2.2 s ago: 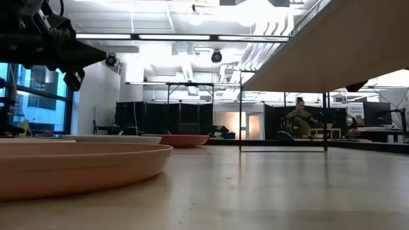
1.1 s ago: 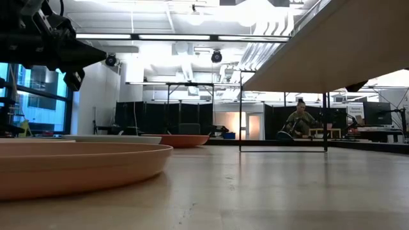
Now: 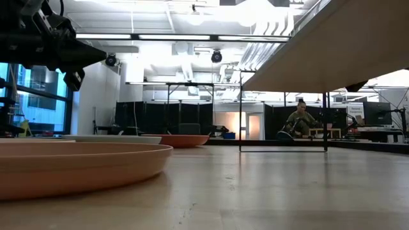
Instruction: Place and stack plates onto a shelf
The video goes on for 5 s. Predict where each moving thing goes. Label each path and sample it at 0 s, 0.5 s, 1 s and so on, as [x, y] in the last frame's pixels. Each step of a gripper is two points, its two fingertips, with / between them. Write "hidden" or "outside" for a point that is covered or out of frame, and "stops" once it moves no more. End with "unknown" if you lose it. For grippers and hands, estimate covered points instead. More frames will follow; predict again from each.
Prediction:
robot's left gripper: [107, 57]/[107, 57] [107, 57]/[107, 57] [107, 57]/[107, 57] [107, 57]/[107, 57] [108, 56]/[108, 56] [103, 12]/[103, 12] [116, 51]/[122, 45] [77, 109]/[82, 109] [85, 126]/[83, 127] [82, 135]/[76, 137] [91, 138]/[87, 141]
robot's right gripper: [341, 52]/[341, 52] [341, 52]/[341, 52] outside outside outside outside outside [255, 5]/[255, 5] [255, 10]/[255, 10] [256, 15]/[256, 15] [256, 15]/[256, 15]

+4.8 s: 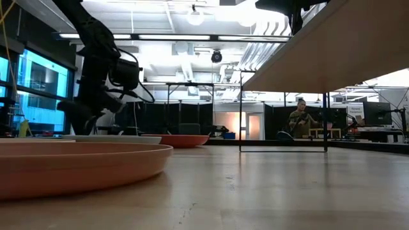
peach plate: hidden hidden [110, 131] [111, 107] [152, 68] [228, 22] [289, 15] [292, 41] [291, 53] [290, 58] [289, 59]
robot's left gripper: [86, 137]/[80, 140] [86, 140]/[81, 143] [85, 138]/[84, 139] [99, 108]/[99, 109] [141, 62]/[141, 62] [211, 6]/[211, 6] [261, 21]/[261, 21] [264, 56]/[264, 56] [263, 61]/[261, 62] [265, 45]/[259, 50] outside
robot's right gripper: [256, 15]/[256, 15] [256, 15]/[256, 15] [256, 15]/[256, 15] [256, 15]/[256, 15] [266, 11]/[266, 11] [280, 7]/[280, 7] outside [303, 1]/[303, 1] [295, 7]/[295, 7] [295, 7]/[295, 7] [313, 32]/[313, 32]

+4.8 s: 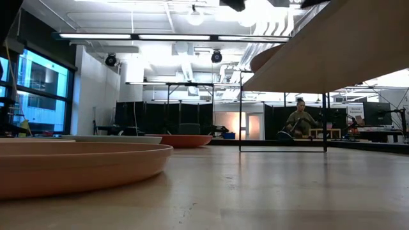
robot's left gripper: [243, 12]/[241, 13] outside outside outside outside outside outside outside outside outside outside
robot's right gripper: [301, 16]/[301, 16] [314, 36]/[314, 36] [319, 49]/[319, 49] [324, 35]/[324, 35] [312, 51]/[312, 51] [324, 58]/[324, 58] [338, 62]/[338, 62] [344, 59]/[344, 59] outside outside outside

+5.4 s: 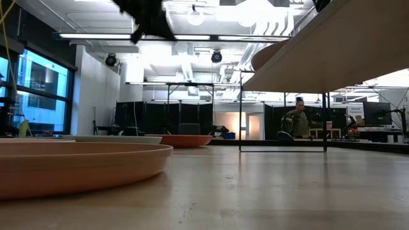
red plate: [178, 141] [178, 141] [178, 141] [179, 140] [181, 123] [181, 82] [197, 52] [232, 47] [268, 41] [293, 40] [302, 44]
robot's left gripper: [176, 42]/[177, 41] [143, 115]/[153, 114] [142, 133]/[155, 132] [141, 143]/[151, 142] [152, 129]/[153, 129] [151, 76]/[151, 76] [166, 47]/[166, 47] [228, 18]/[228, 18] [255, 40]/[256, 39] [253, 41]/[257, 37] [263, 41]/[272, 30]

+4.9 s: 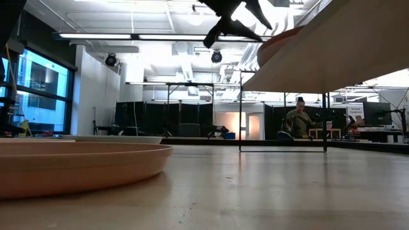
robot's left gripper: [262, 39]/[270, 29] outside outside outside outside outside outside outside outside [107, 75]/[117, 71] [79, 133]/[92, 130]
robot's right gripper: outside outside outside outside [378, 32]/[378, 32] [364, 32]/[364, 32] outside outside outside outside outside

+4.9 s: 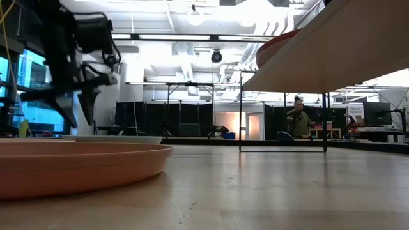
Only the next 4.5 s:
pale grey plate: [111, 141] [105, 141] [105, 141] [107, 141] [116, 141] [134, 114] [167, 64] [207, 11] [274, 3] [304, 26]
robot's left gripper: [77, 127]/[90, 124] [77, 137]/[91, 133] [69, 125]/[82, 124] [62, 140]/[76, 141] [78, 143]/[87, 142] [92, 129]/[93, 129] [133, 51]/[133, 51] [173, 34]/[173, 34] [241, 21]/[241, 21] [266, 39]/[267, 39]

